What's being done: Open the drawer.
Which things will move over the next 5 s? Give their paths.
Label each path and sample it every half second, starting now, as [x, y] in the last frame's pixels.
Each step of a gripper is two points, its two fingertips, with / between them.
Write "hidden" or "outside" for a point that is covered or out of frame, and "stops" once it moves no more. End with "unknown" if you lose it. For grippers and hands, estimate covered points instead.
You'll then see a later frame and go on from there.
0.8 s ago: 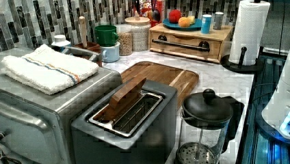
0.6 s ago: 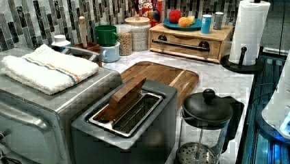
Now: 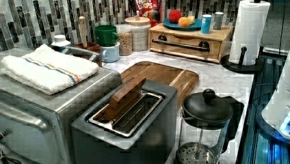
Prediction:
black robot gripper: [135, 15]/[148, 8] [139, 22]/[150, 14] [147, 26]/[158, 18] [156, 29]/[166, 22] [164, 33]/[174, 25] [161, 33]/[170, 26] [166, 45]/[173, 37] [173, 54]/[179, 45] [172, 55]/[178, 46] [167, 54]/[176, 45] [162, 55]/[172, 46]

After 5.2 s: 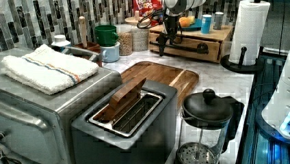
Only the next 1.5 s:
wooden drawer with black handle: [184, 47] [182, 50] [180, 53] [178, 56]
black robot gripper: [161, 56]/[171, 47] [154, 60]/[166, 51] [148, 64]/[161, 56] [141, 69]/[155, 60]

